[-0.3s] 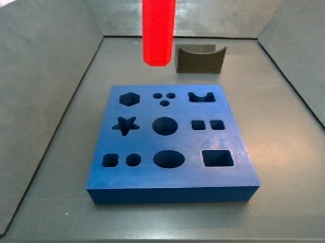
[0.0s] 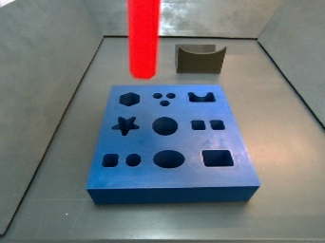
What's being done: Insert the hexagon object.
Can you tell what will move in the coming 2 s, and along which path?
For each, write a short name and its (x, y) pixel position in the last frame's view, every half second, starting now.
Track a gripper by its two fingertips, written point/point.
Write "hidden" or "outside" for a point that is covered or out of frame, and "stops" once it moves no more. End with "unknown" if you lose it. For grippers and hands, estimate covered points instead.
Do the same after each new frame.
red hexagonal peg: (144, 26) (131, 44) (124, 57) (128, 61) (133, 64)
robot gripper: outside outside (109, 34)/(137, 42) (115, 41)/(141, 50) (121, 48)/(146, 56)

